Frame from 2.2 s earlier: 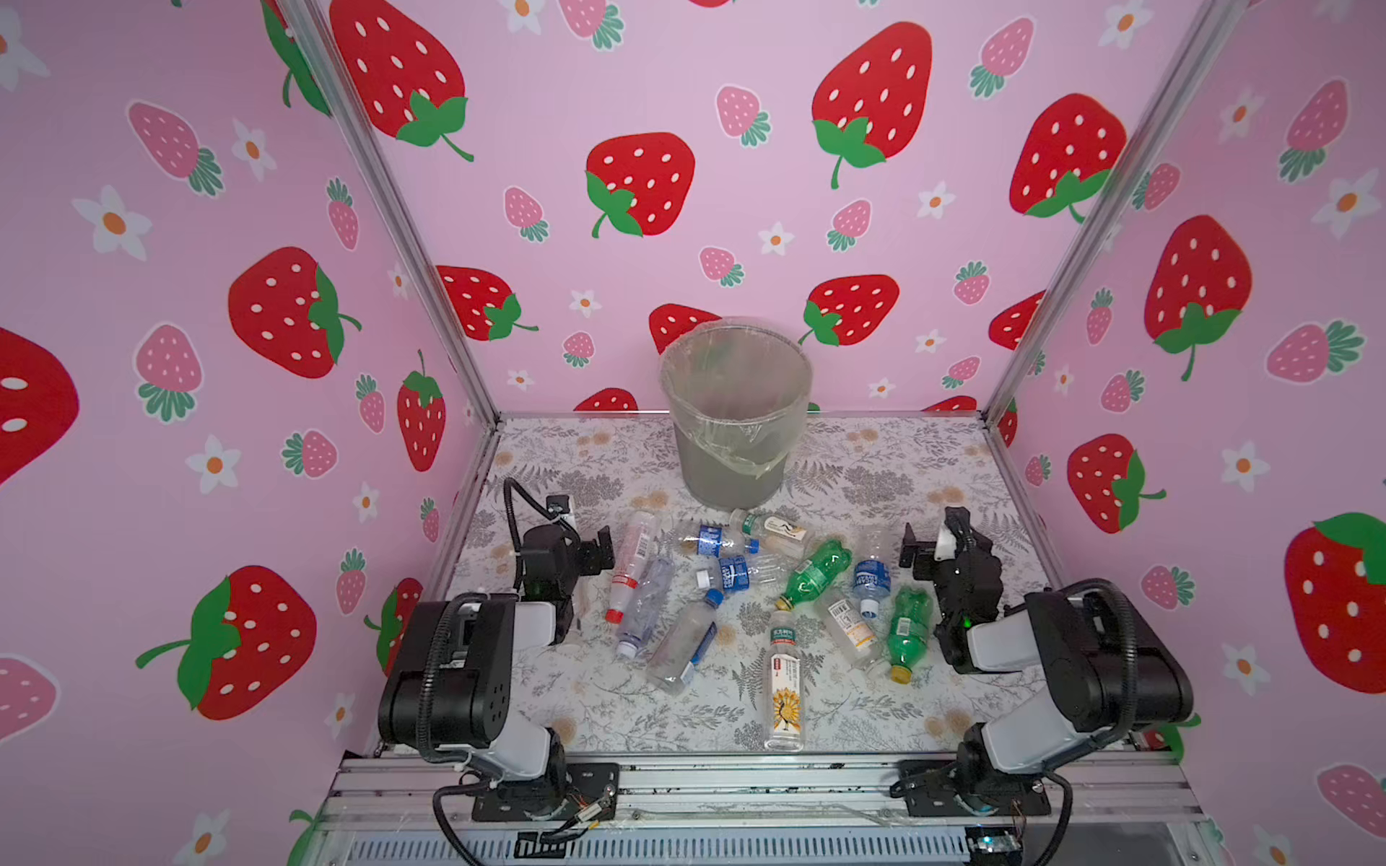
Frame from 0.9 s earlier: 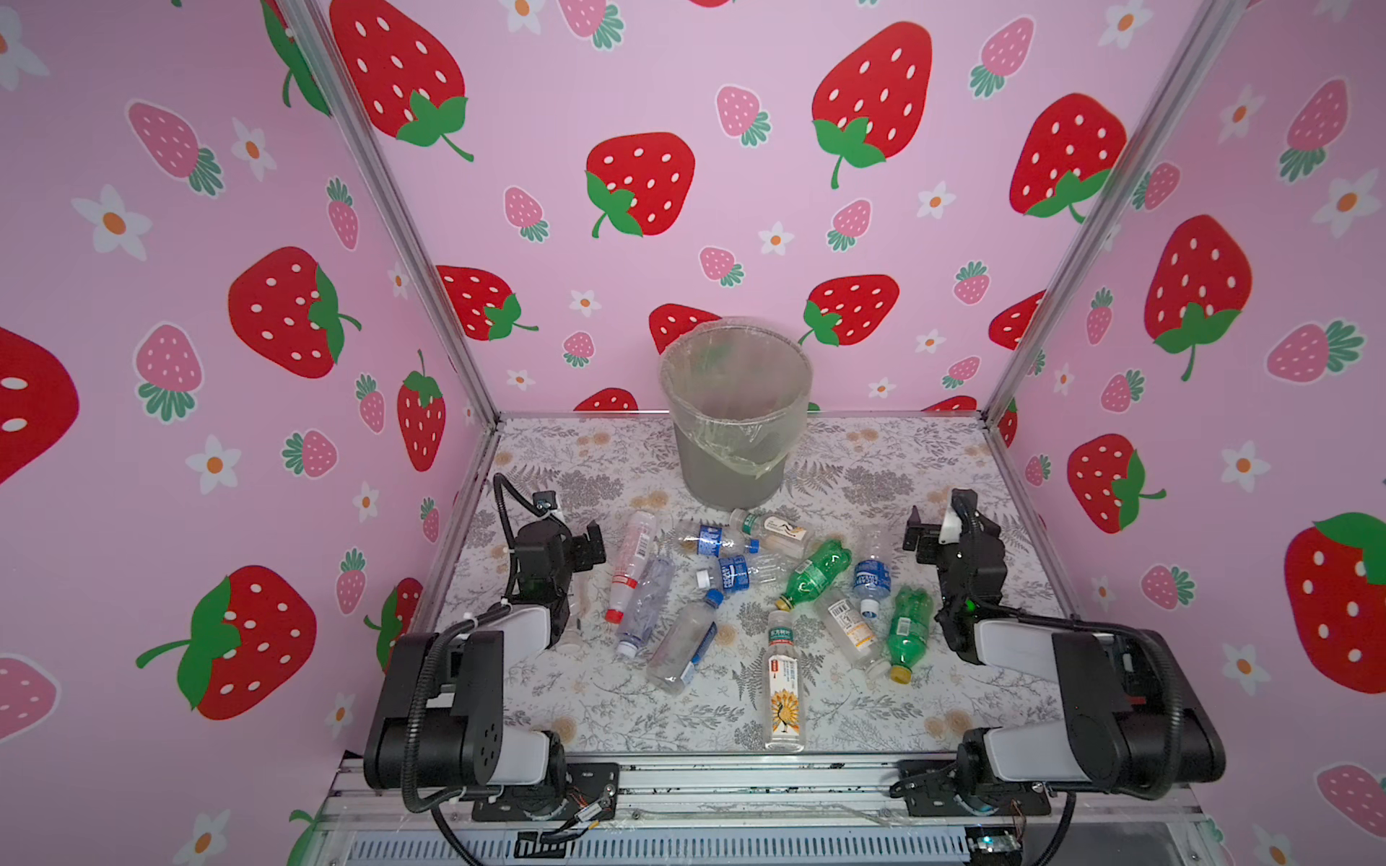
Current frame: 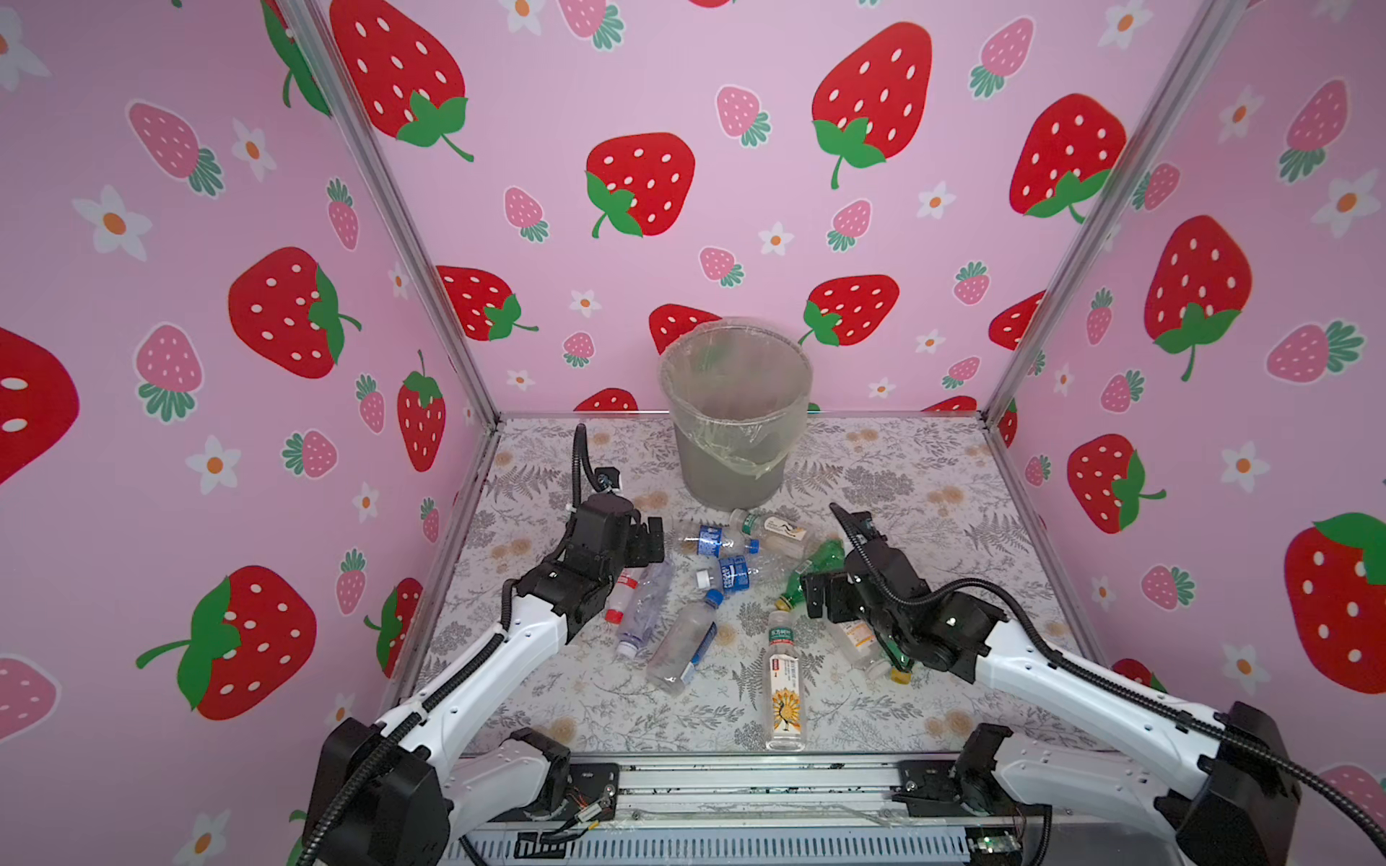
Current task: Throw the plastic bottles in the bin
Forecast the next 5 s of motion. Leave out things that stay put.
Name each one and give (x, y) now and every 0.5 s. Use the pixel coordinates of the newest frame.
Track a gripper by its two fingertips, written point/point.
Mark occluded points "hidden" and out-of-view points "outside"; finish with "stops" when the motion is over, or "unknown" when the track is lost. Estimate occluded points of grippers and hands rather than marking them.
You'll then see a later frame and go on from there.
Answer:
tea bottle with yellow-white label: (784, 682) (784, 682) (784, 682) (789, 679) (787, 648) (814, 546) (832, 469) (826, 438) (801, 392) (713, 377) hidden
robot's left gripper: (599, 523)/(655, 521) (602, 545)/(658, 542) (599, 554)/(656, 549) (601, 562)/(656, 557) (602, 568)/(657, 564) (608, 568)/(663, 563) (613, 562)/(668, 556) stops
robot's right gripper: (800, 573)/(852, 570) (757, 652)/(810, 648) (758, 673)/(807, 674) (759, 679)/(794, 679) (756, 655)/(784, 652) (792, 559)/(822, 557) (809, 464)/(841, 462) (817, 462)/(849, 454) (787, 411)/(819, 404) (727, 316)/(777, 307) (780, 367)/(833, 354)

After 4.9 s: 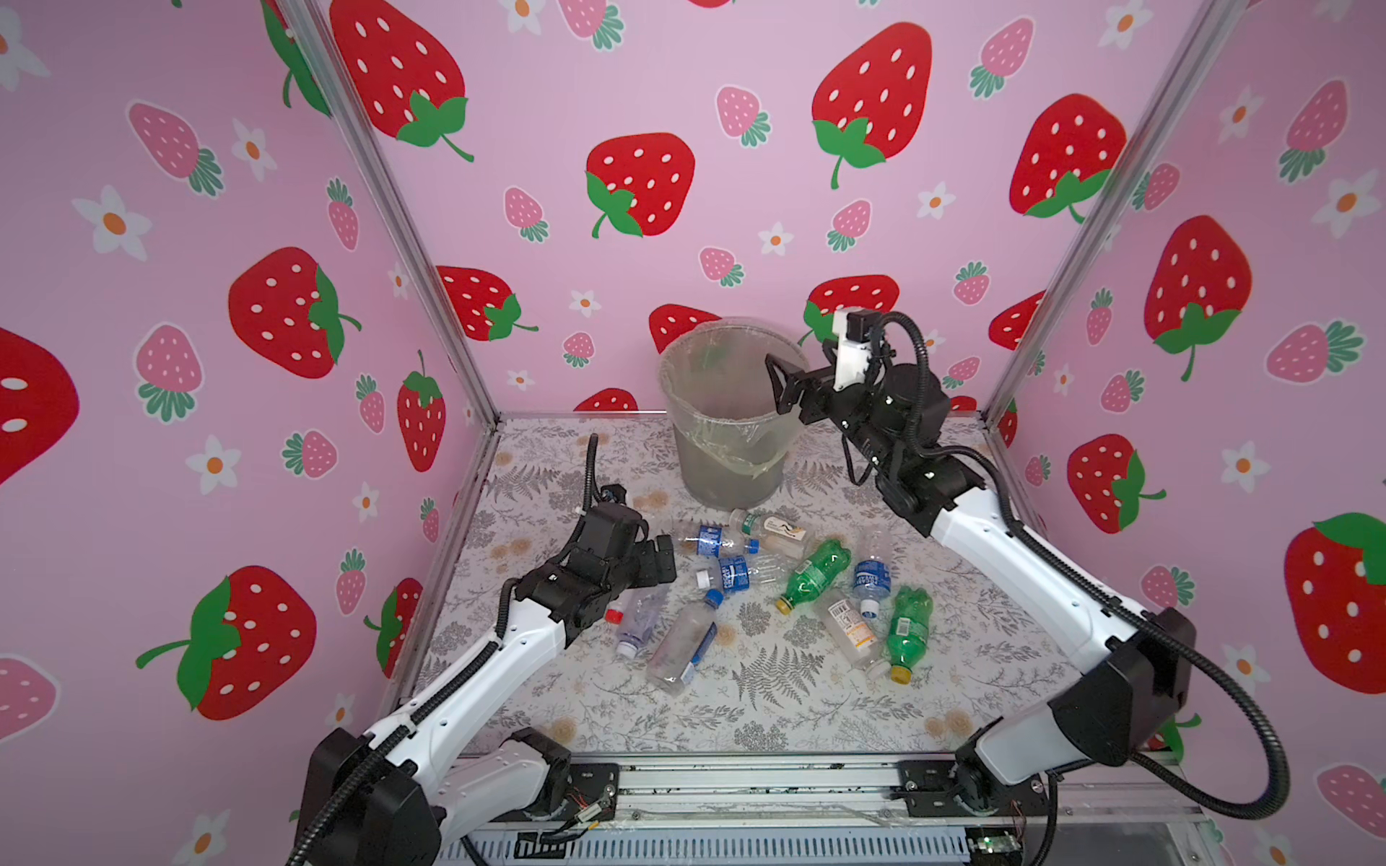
square bottle with blue cap: (684, 643) (684, 643) (684, 643) (684, 643) (684, 643) (684, 643) (684, 643) (685, 643) (692, 641) (700, 633) (705, 607)
robot's left gripper: (617, 554)/(671, 548) (616, 559)/(670, 553) (618, 560)/(672, 555) (649, 576)/(702, 579) (665, 607)/(718, 620) (658, 623)/(713, 633) (656, 644)/(710, 654) (657, 663)/(701, 670) (671, 667)/(703, 673) (682, 662)/(712, 668) (682, 638)/(712, 644)
robot's right gripper: (770, 354)/(823, 342) (800, 424)/(850, 417) (830, 483)/(879, 482) (839, 525)/(887, 525) (838, 537)/(885, 536) stops

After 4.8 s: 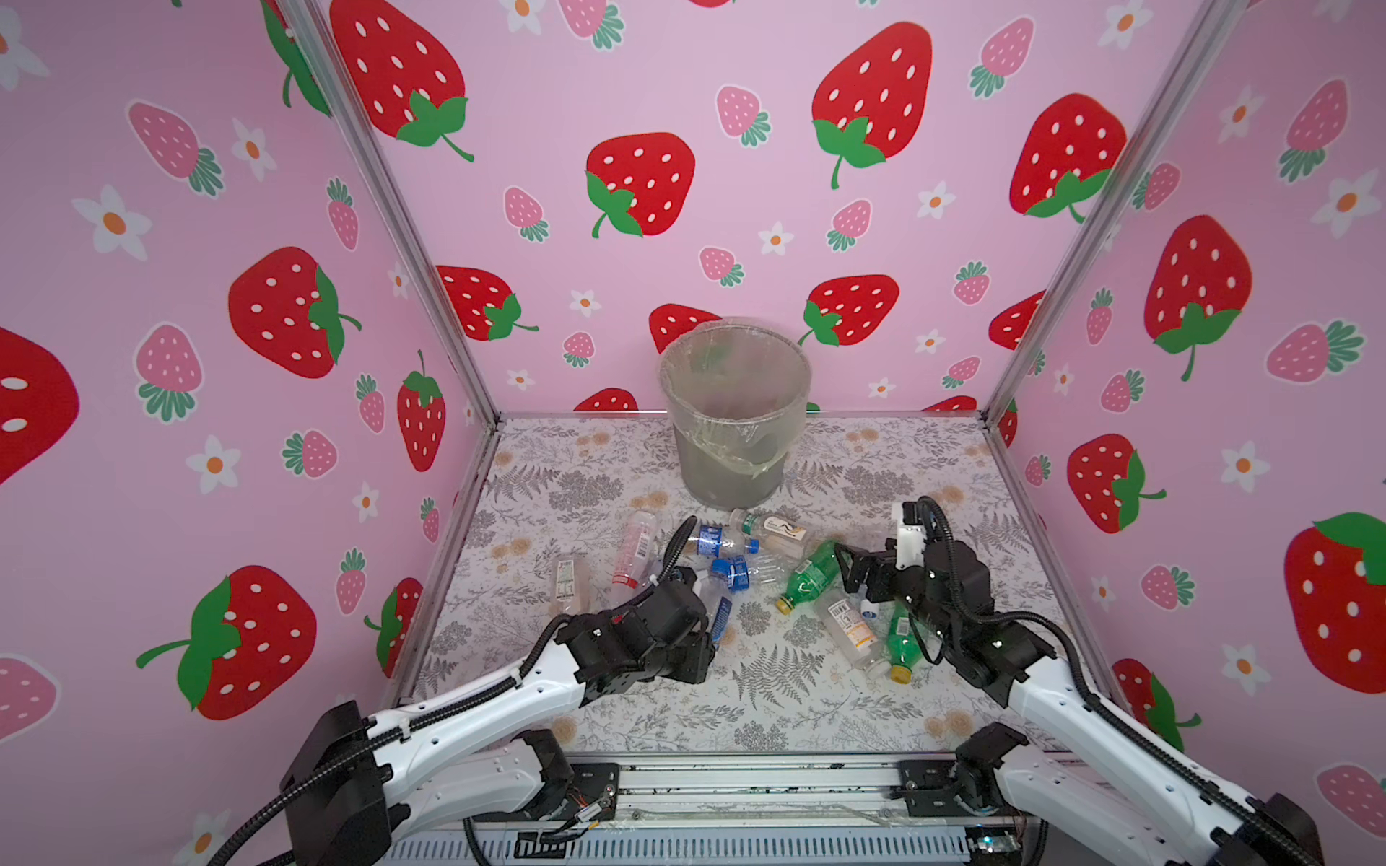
square bottle with blue cap: (704, 619) (706, 589) (710, 556) (706, 512) (703, 481) (709, 407) (731, 371) hidden hidden hidden hidden
robot's left gripper: (683, 647)/(712, 653) (687, 619)/(716, 626) (692, 585)/(722, 593) (691, 540)/(722, 550) (683, 505)/(715, 514) (692, 445)/(724, 450) (698, 320)/(755, 318) (653, 364)/(715, 365) (643, 464)/(700, 468) (647, 497)/(702, 502) (637, 511)/(693, 525)
robot's right gripper: (837, 543)/(884, 542) (837, 543)/(884, 542) (837, 548)/(884, 547) (837, 549)/(884, 548) (834, 551)/(881, 551) (832, 553)/(879, 553) (838, 549)/(886, 549) (839, 549)/(888, 549) (839, 549)/(888, 549) (840, 565)/(891, 566) (840, 580)/(890, 582)

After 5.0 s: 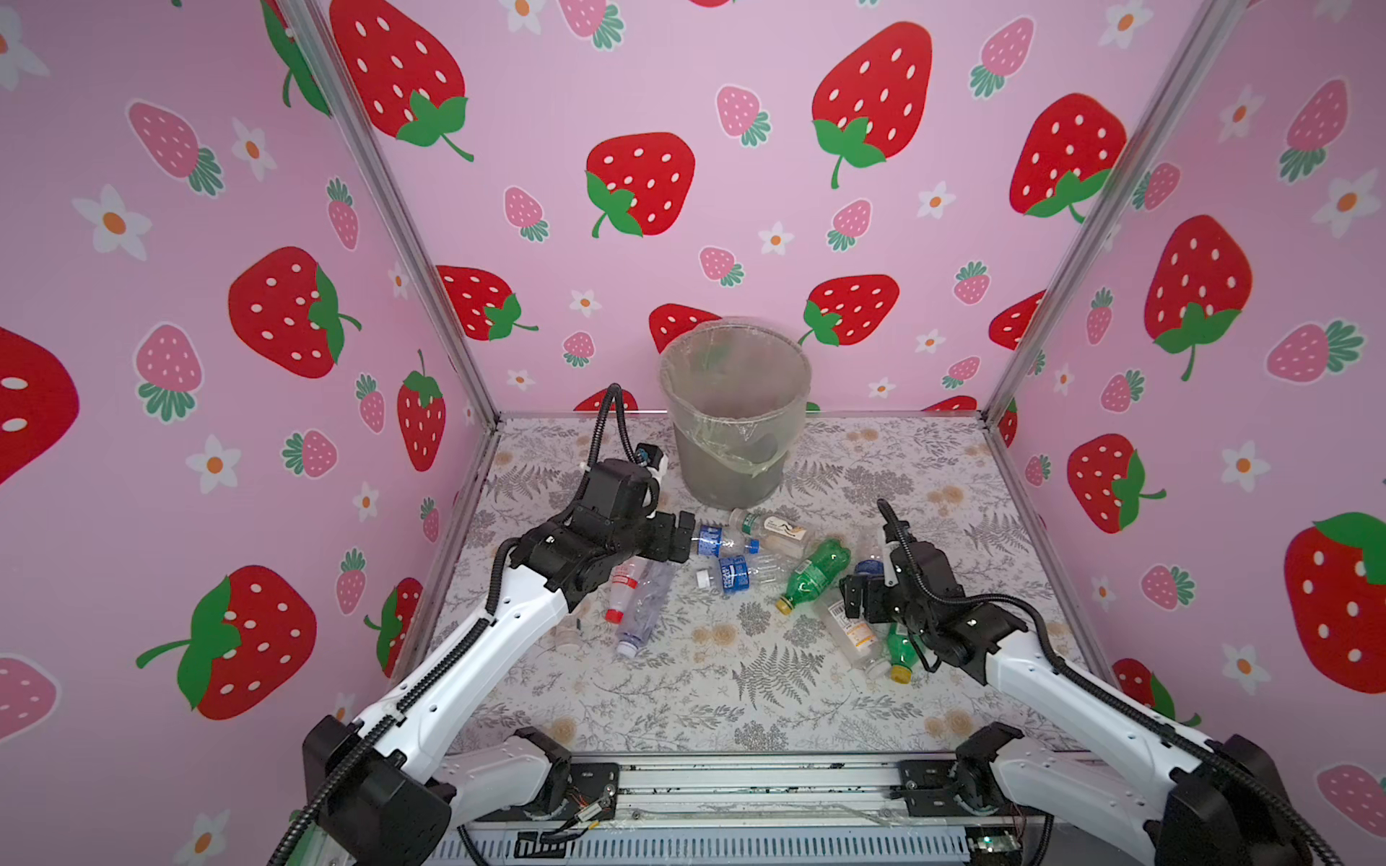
small bottle with orange-white label: (851, 628) (851, 628) (851, 628) (851, 628) (847, 618) (842, 606) (837, 595) (831, 548) (830, 500) (836, 465) hidden
green bottle with yellow cap: (907, 632) (914, 635) (922, 638) (930, 642) stops
robot's left gripper: (637, 512)/(693, 525) (638, 525)/(692, 541) (635, 523)/(689, 539) (634, 522)/(689, 538) (632, 521)/(687, 537) (628, 517)/(684, 533) (609, 512)/(667, 525) (615, 509)/(672, 519) (620, 500)/(676, 508) (608, 504)/(665, 510) (600, 503)/(657, 507)
robot's right gripper: (840, 579)/(891, 581) (837, 601)/(886, 602) (830, 617)/(876, 618) (828, 623)/(868, 624) (827, 632)/(858, 633) (825, 630)/(849, 630) (819, 614)/(843, 613) (810, 553)/(836, 554) (807, 510)/(834, 510) (814, 476)/(842, 473) (783, 414)/(813, 410)

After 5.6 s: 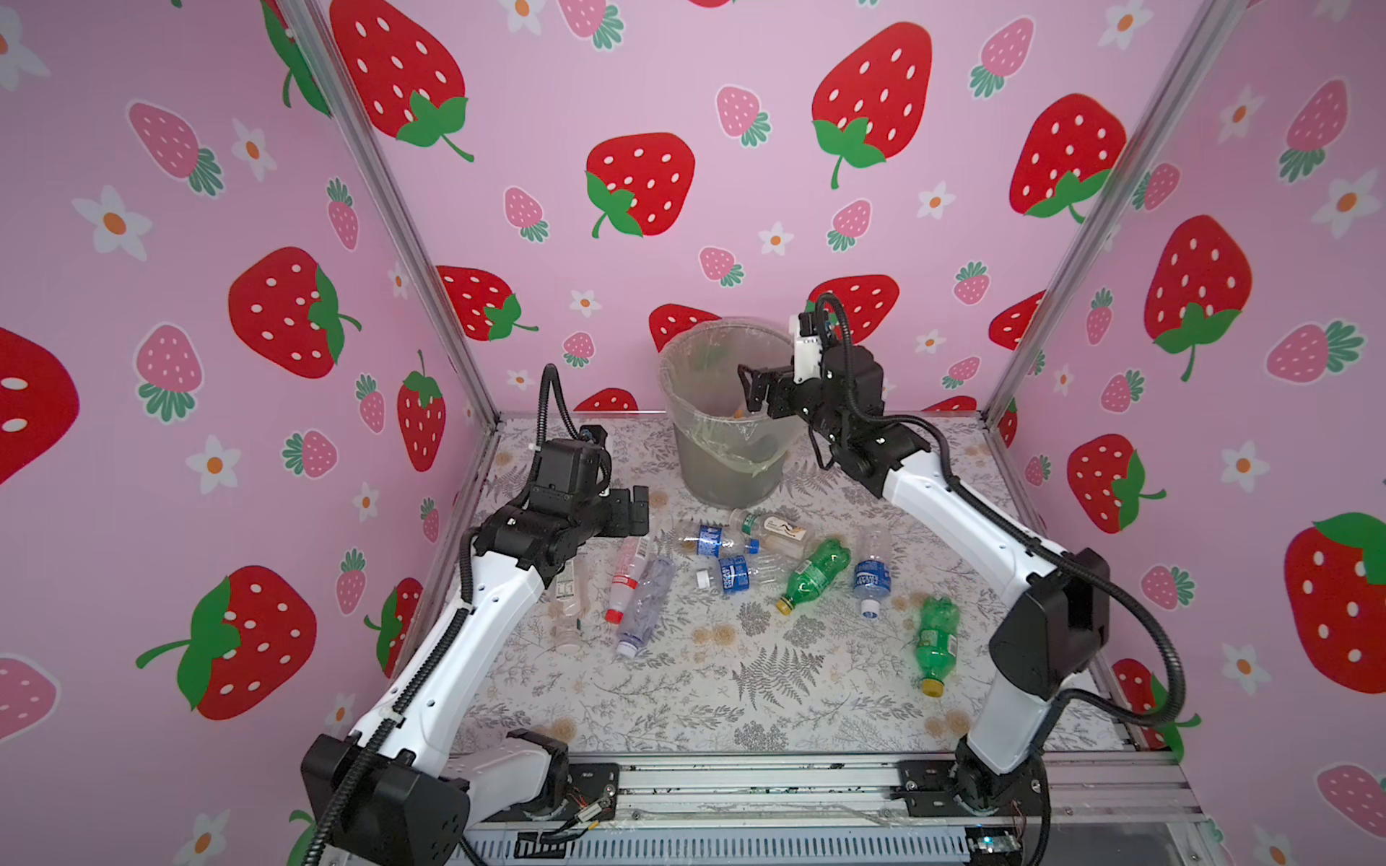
clear ribbed bottle: (645, 604) (645, 604) (645, 604) (645, 604) (645, 604) (645, 604) (649, 606) (655, 606) (657, 602) (661, 591) (660, 562)
robot's left gripper: (589, 500)/(646, 502) (593, 501)/(650, 501) (598, 506)/(654, 506) (616, 531)/(669, 528) (621, 586)/(675, 583) (618, 613)/(672, 609) (625, 621)/(672, 621) (632, 626)/(672, 629) (638, 630)/(667, 633) (644, 618)/(673, 621) (647, 594)/(676, 597)
robot's right gripper: (743, 360)/(792, 355) (807, 413)/(859, 409) (817, 469)/(869, 469) (820, 493)/(872, 491) (829, 504)/(880, 499) (828, 499)/(879, 496) (830, 499)/(880, 499) (830, 502)/(879, 502) stops

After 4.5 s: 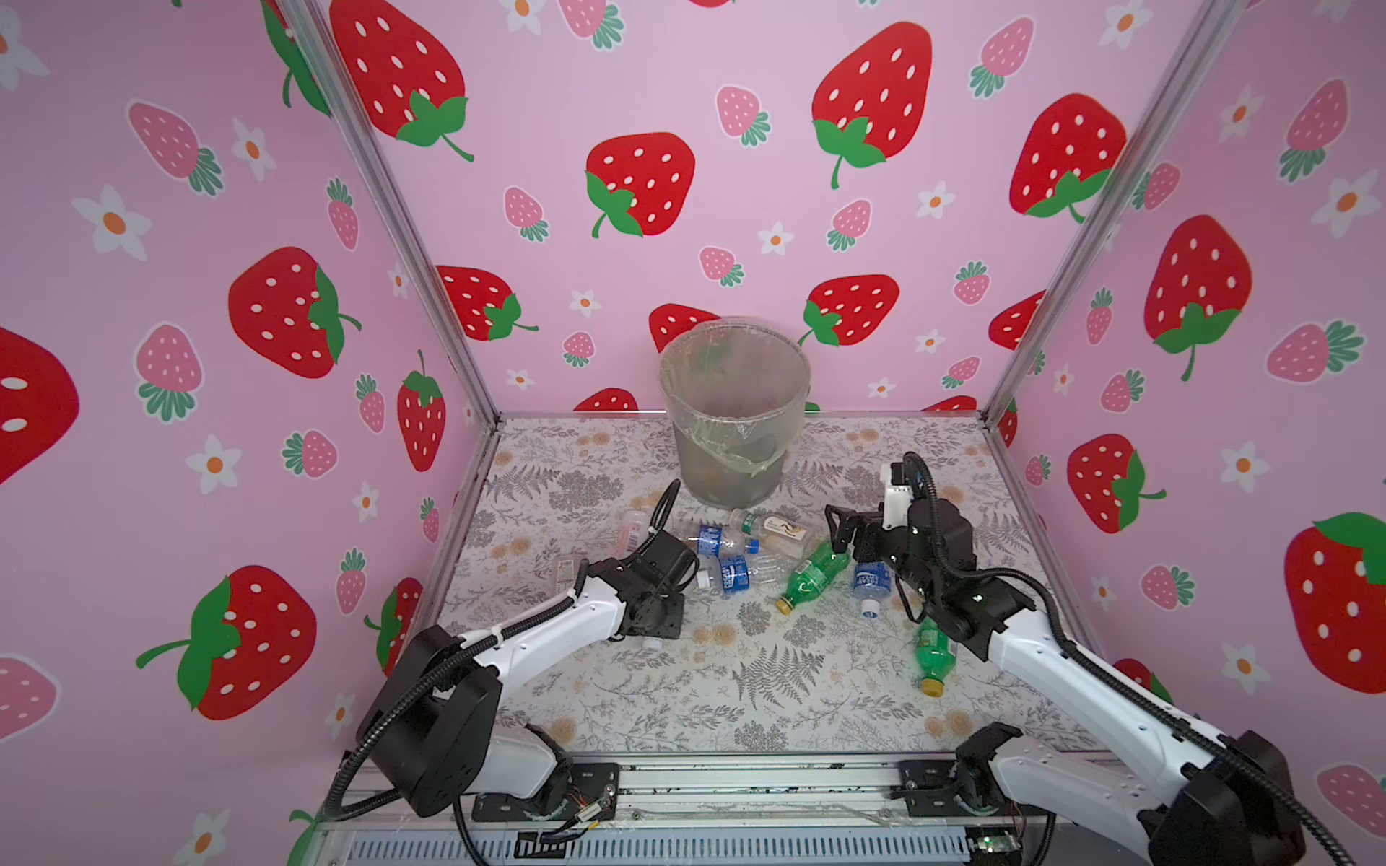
clear ribbed bottle: (661, 593) (661, 565) (657, 514) (647, 465) (645, 456) (683, 360) (718, 365) (749, 404) stops
robot's left gripper: (644, 618)/(673, 621) (647, 597)/(676, 599) (652, 538)/(682, 541) (642, 487)/(673, 490) (640, 489)/(669, 493) (671, 414)/(702, 419) (695, 347)/(746, 345) (656, 346)/(713, 346) (647, 420)/(702, 422) (648, 470)/(700, 472) (622, 477)/(678, 481)
robot's right gripper: (829, 504)/(878, 505) (829, 509)/(878, 512) (831, 513)/(879, 516) (829, 515)/(878, 517) (829, 515)/(877, 518) (828, 515)/(877, 518) (836, 510)/(885, 513) (838, 512)/(887, 515) (839, 520)/(889, 524) (842, 527)/(891, 536) (861, 555)/(912, 576)

